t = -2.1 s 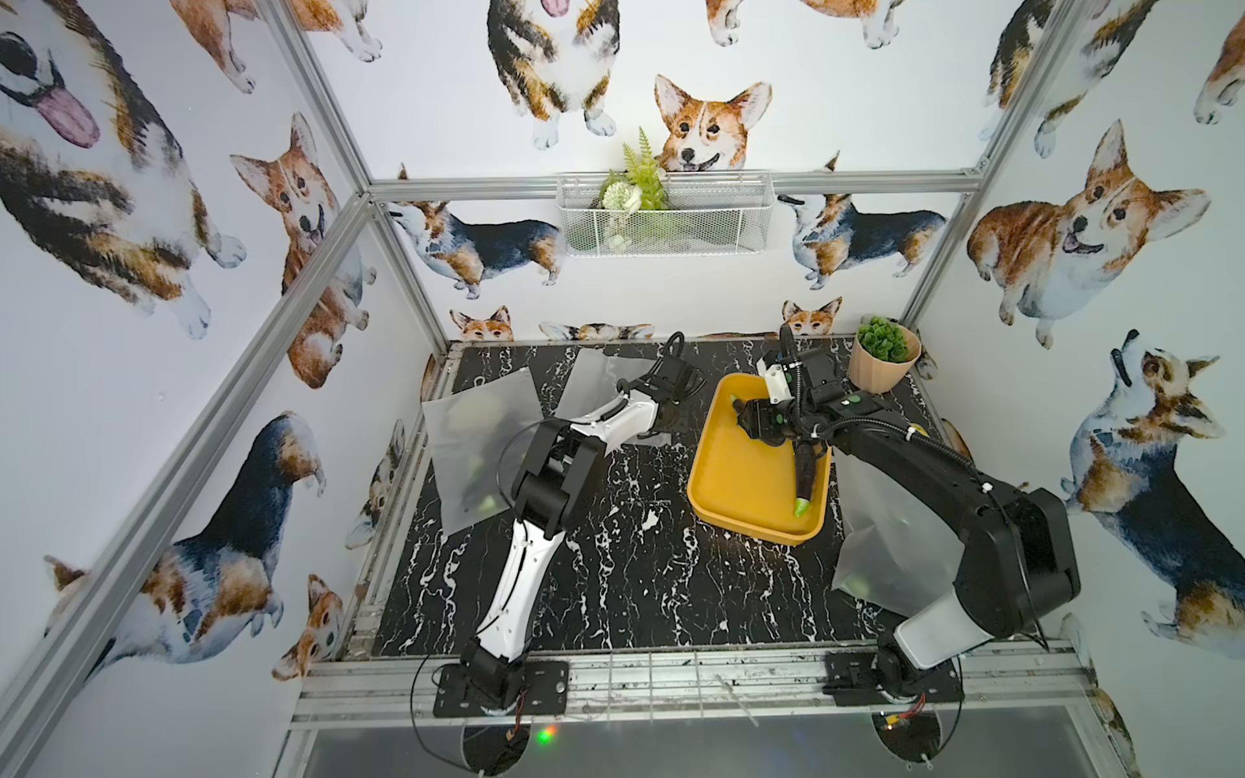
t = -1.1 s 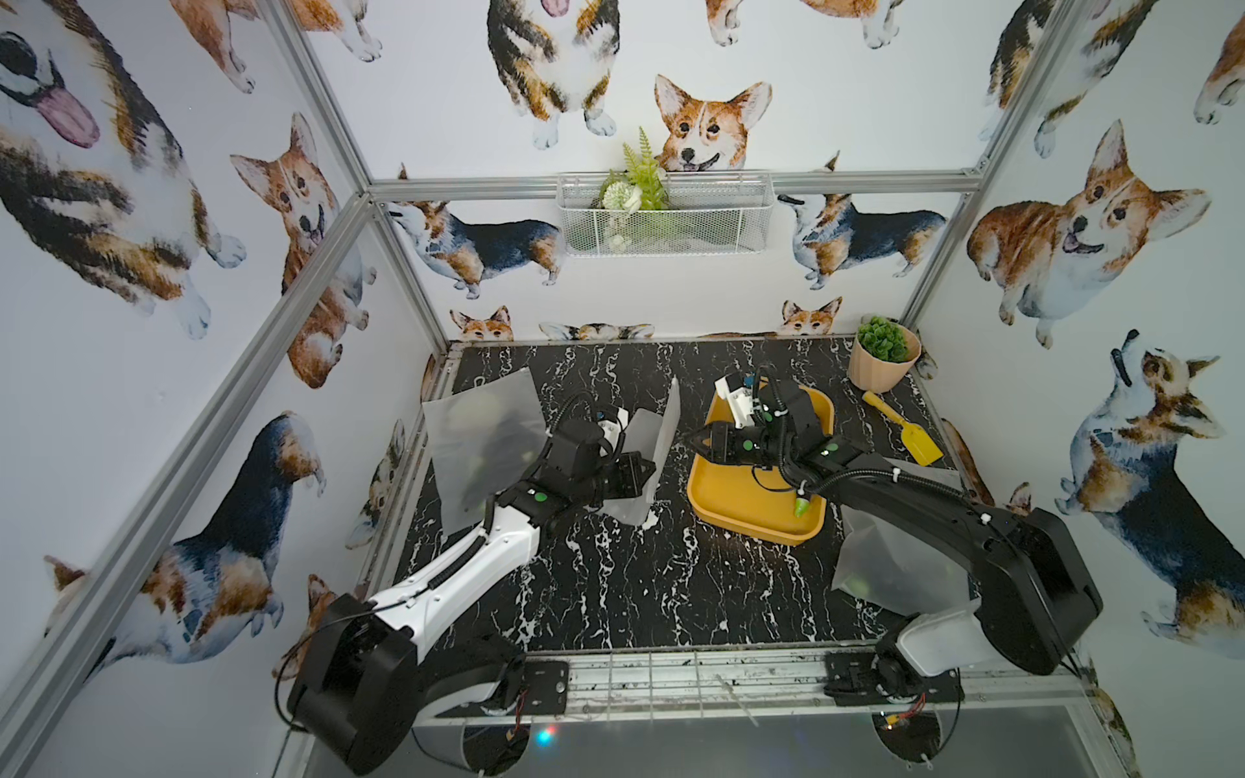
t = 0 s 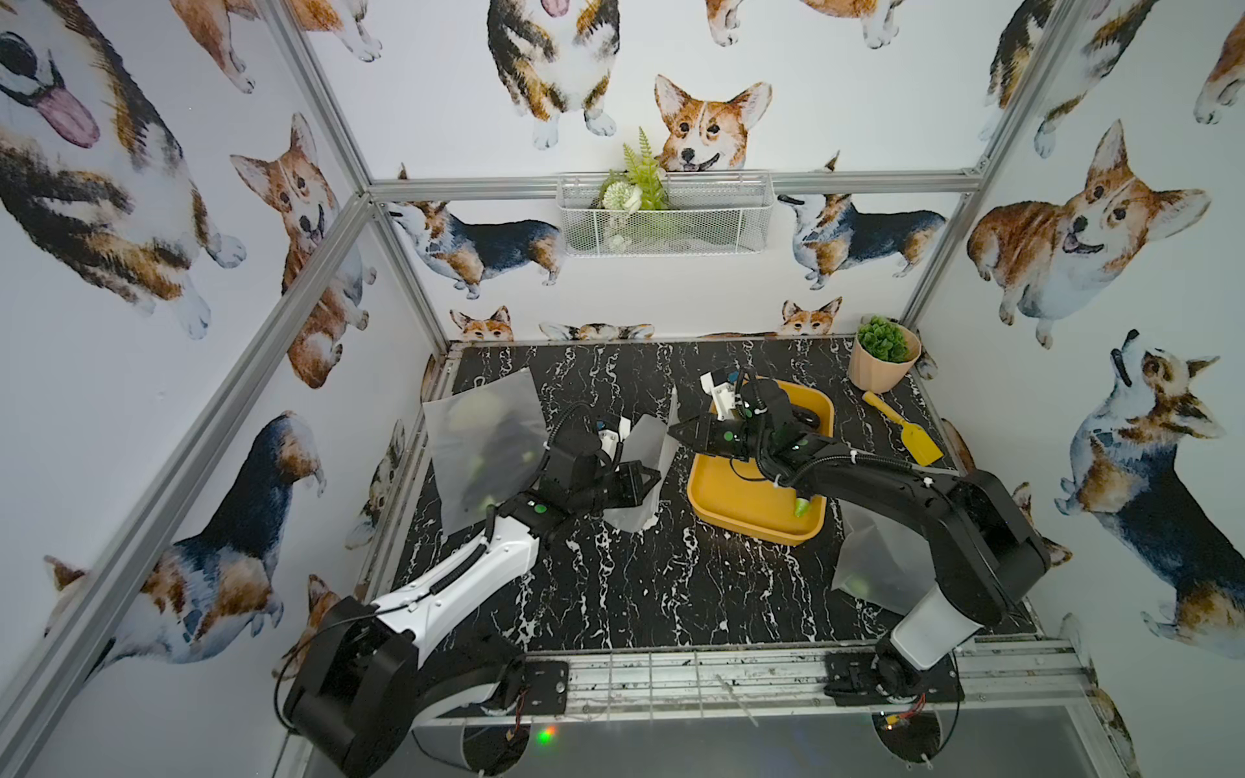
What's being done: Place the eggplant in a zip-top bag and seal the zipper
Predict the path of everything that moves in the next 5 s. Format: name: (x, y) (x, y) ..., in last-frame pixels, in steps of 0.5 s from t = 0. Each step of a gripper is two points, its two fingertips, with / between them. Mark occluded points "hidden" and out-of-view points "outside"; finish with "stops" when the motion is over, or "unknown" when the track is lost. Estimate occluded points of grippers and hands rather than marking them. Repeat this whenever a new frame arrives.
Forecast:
robot's left gripper: (659, 475)/(659, 475) (662, 476)/(662, 476) (663, 478)/(663, 478) (659, 481)/(659, 481) (651, 470)/(668, 469) (647, 444)/(663, 441) (651, 442)/(660, 440) (654, 445)/(660, 443) (655, 445)/(657, 444) (653, 446)/(653, 446) (653, 439)/(664, 435)
robot's right gripper: (669, 432)/(671, 432) (666, 438)/(669, 439) (662, 445)/(662, 445) (665, 451)/(665, 451) stops

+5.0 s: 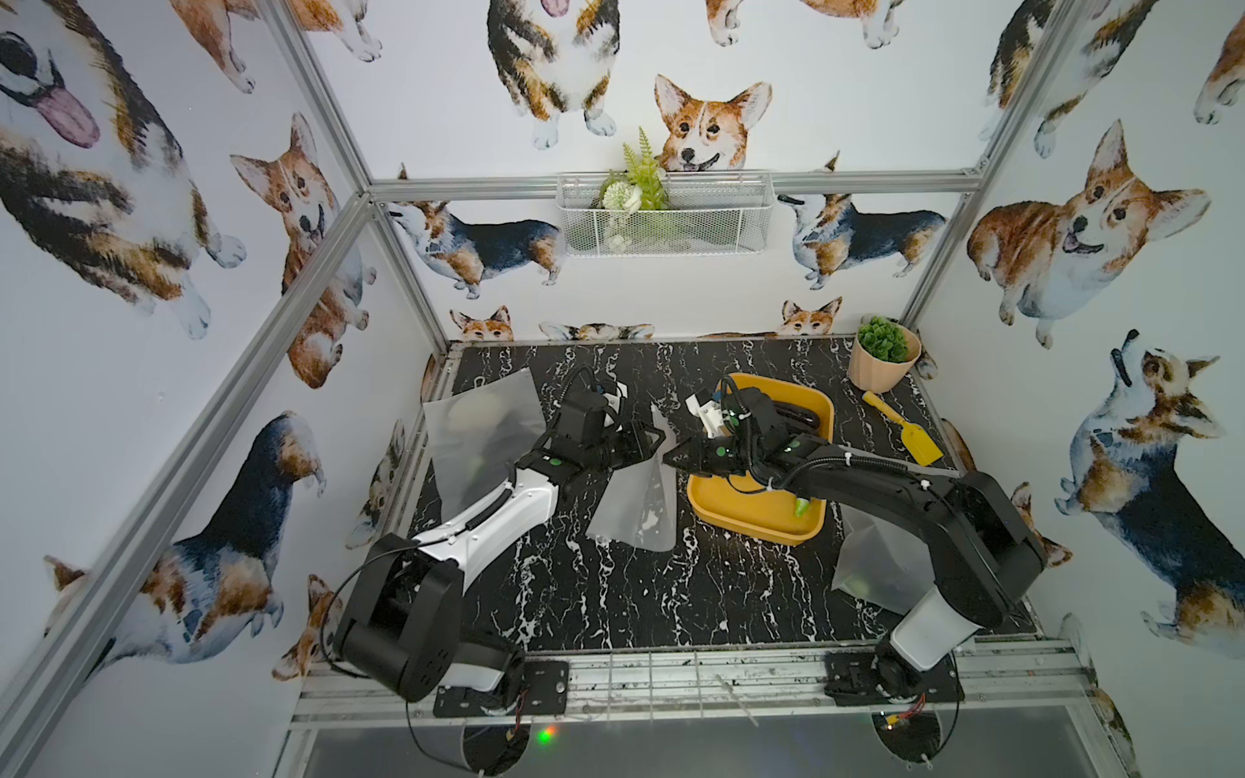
translucent zip-top bag: (638, 488) (638, 488) (639, 490) (640, 489) (640, 488) (640, 482) (639, 480) (642, 477) (653, 476) (630, 465) (607, 474)
robot's left gripper: (652, 439)/(664, 435) (655, 443)/(662, 440) (657, 445)/(660, 443) (655, 446)/(663, 443) (658, 449)/(663, 446) (663, 445)/(663, 445) (664, 450)/(664, 450) (659, 446)/(659, 446) (639, 468)/(657, 467) (603, 435)/(604, 435) (617, 448)/(617, 448)
robot's right gripper: (665, 459)/(665, 459) (665, 459)/(665, 459) (665, 457)/(665, 457) (666, 458)/(666, 458) (667, 457)/(667, 457) (670, 457)/(670, 457) (666, 463)/(676, 465) (667, 465)/(667, 465) (661, 459)/(661, 459) (636, 454)/(636, 454) (630, 461)/(630, 461)

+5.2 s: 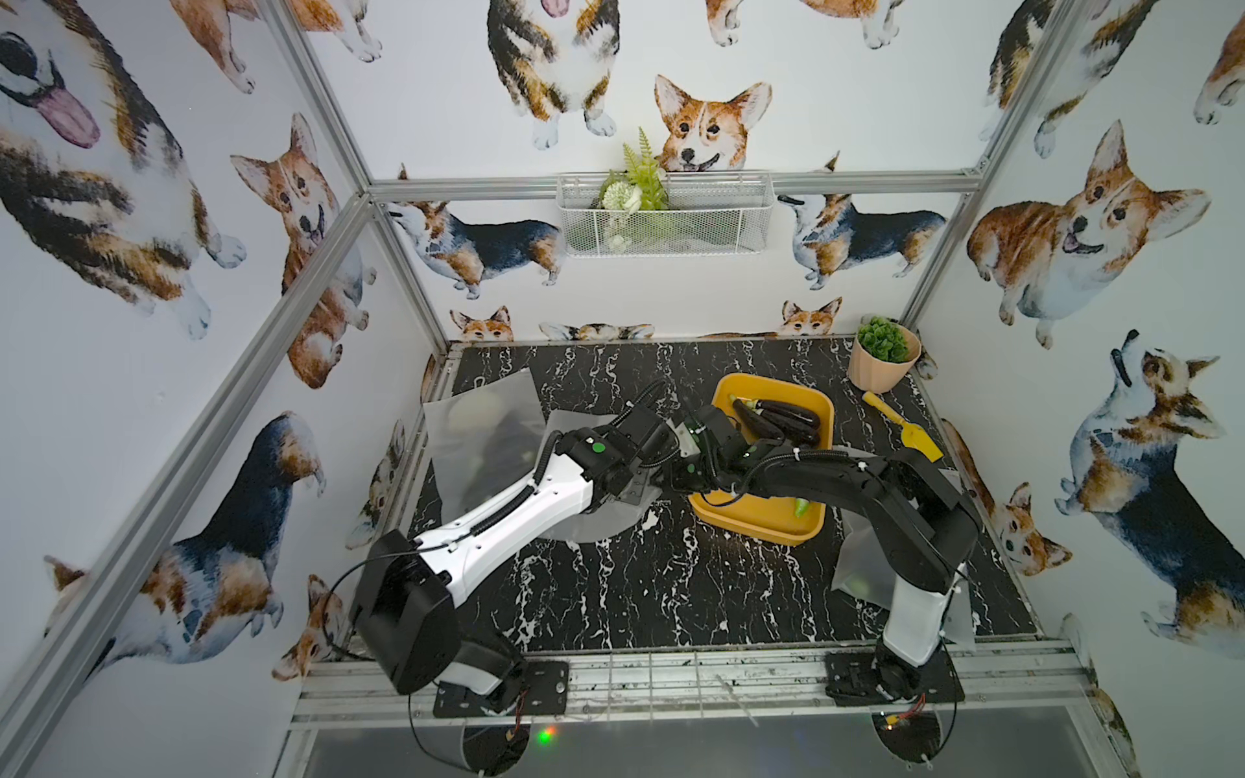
translucent zip-top bag: (599, 477) (617, 471) (622, 471) (625, 471) (627, 472) (630, 473) (633, 471) (637, 468) (643, 473) (645, 482) (643, 484)
yellow tray: (763, 459) (772, 451) (774, 449) (775, 446) stops
dark eggplant with green stem: (759, 422) (756, 414) (755, 412) (756, 410) (757, 408) (758, 405) (737, 437) (711, 478) (689, 492) (676, 485) hidden
robot's left gripper: (614, 476)/(614, 476) (638, 476)/(638, 476) (644, 477)/(644, 477) (644, 471)/(644, 471) (639, 471)/(639, 471) (639, 471)/(639, 471) (638, 472)/(638, 472) (644, 465)/(644, 465) (651, 471)/(651, 471) stops
robot's right gripper: (650, 481)/(650, 481) (666, 472)/(681, 476) (698, 444)/(715, 448) (764, 428)/(790, 426) (768, 416)/(797, 409) (752, 415)/(780, 407) (756, 414)/(769, 410) (724, 468)/(740, 463) (690, 522)/(705, 521) (674, 498)/(689, 501) (651, 482)/(678, 484)

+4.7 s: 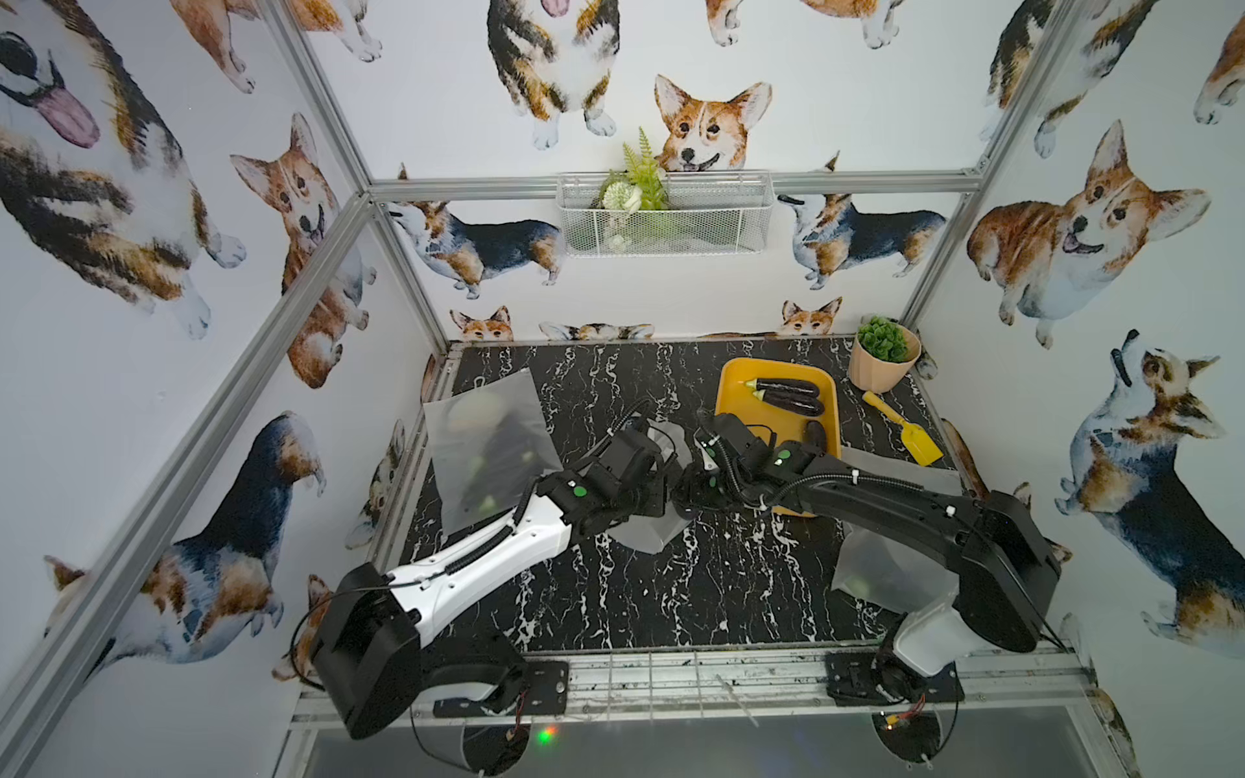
translucent zip-top bag: (644, 486) (641, 482) (629, 472) (633, 466) (631, 463) (636, 463) stops
dark eggplant with green stem: (815, 453) (815, 453) (815, 453) (815, 453) (809, 454) (767, 471) (726, 487) (690, 496) (678, 475) (669, 468) (663, 464)
robot's left gripper: (656, 486)/(656, 486) (651, 480)/(651, 480) (631, 463)/(631, 463) (649, 464)/(649, 464) (653, 462)/(653, 462) (655, 459)/(655, 459) (655, 460)/(655, 460) (662, 462)/(662, 462) (667, 473)/(667, 473) (660, 465)/(660, 465) (657, 459)/(657, 459)
robot's right gripper: (674, 497)/(690, 500) (650, 482)/(677, 483) (706, 444)/(737, 448) (791, 434)/(823, 440) (800, 449)/(826, 453) (802, 446)/(814, 448) (725, 452)/(736, 451) (688, 496)/(697, 498) (670, 472)/(687, 478) (669, 456)/(687, 461) (723, 428)/(748, 433)

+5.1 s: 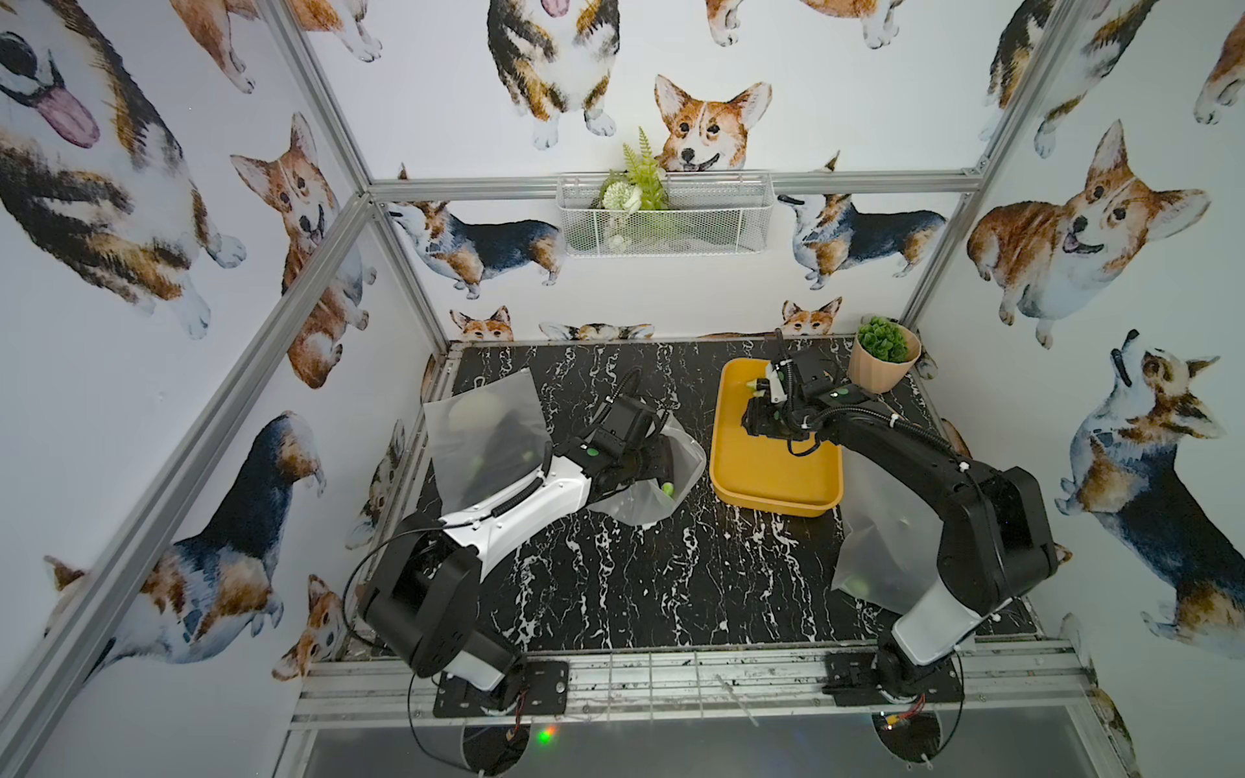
dark eggplant with green stem: (788, 401) (788, 401) (788, 401) (780, 403) (780, 403) (761, 401) (755, 403) (753, 408) (738, 433) (698, 465) (667, 465)
robot's right gripper: (743, 422)/(769, 425) (790, 402)/(821, 404) (785, 401)/(815, 400) (781, 417)/(809, 415) (782, 410)/(812, 408) (757, 419)/(785, 416) (754, 426)/(782, 420) (747, 415)/(760, 411) (749, 433)/(765, 428) (690, 498)/(706, 491) (665, 491)/(681, 489)

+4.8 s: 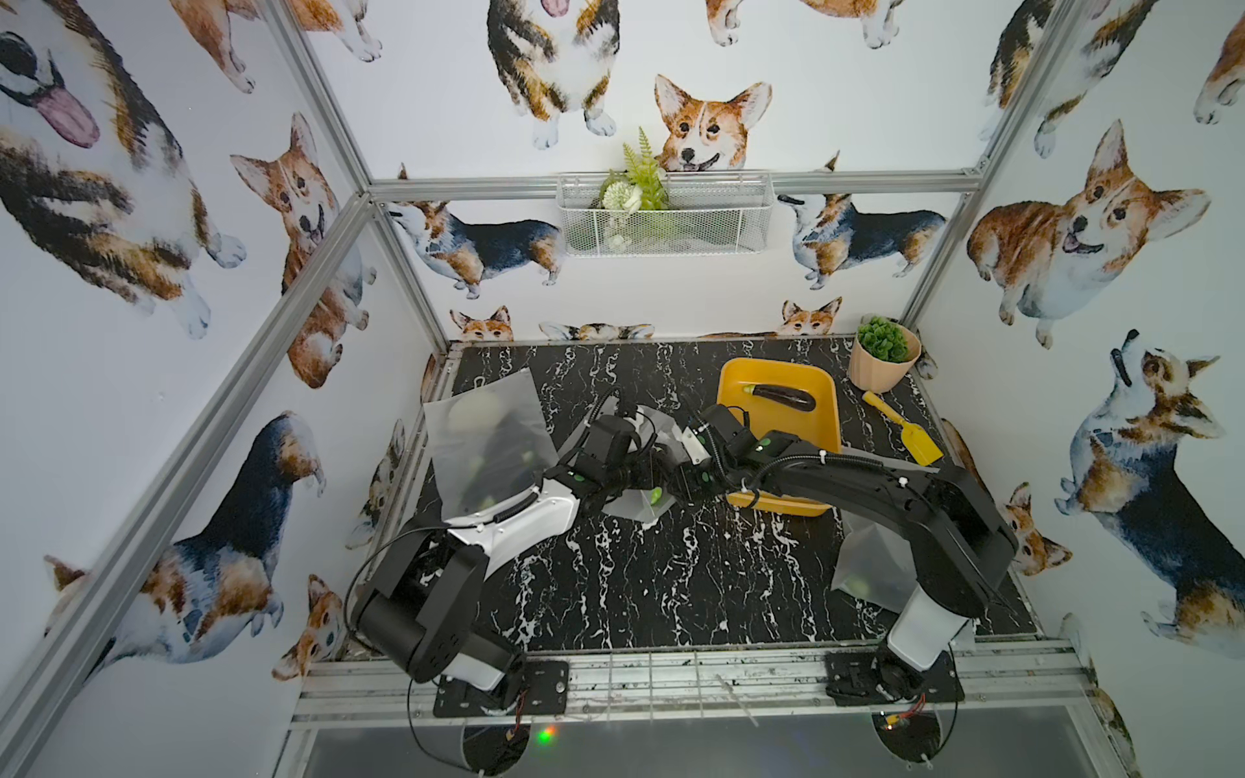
dark eggplant with green stem: (673, 463) (657, 469) (659, 465) stops
dark eggplant with green stem: (780, 395) (780, 393) (780, 394) (780, 394) (780, 395) (780, 395) (780, 395) (780, 395) (774, 399) (766, 402) (738, 455)
robot's right gripper: (670, 490)/(685, 486) (658, 488)/(680, 489) (651, 474)/(684, 476) (667, 477)/(676, 477) (649, 461)/(668, 461) (724, 423)/(751, 424) (789, 392)/(821, 392) (777, 392)/(808, 390) (772, 410)/(795, 407) (775, 412)/(789, 410) (746, 466)/(761, 462)

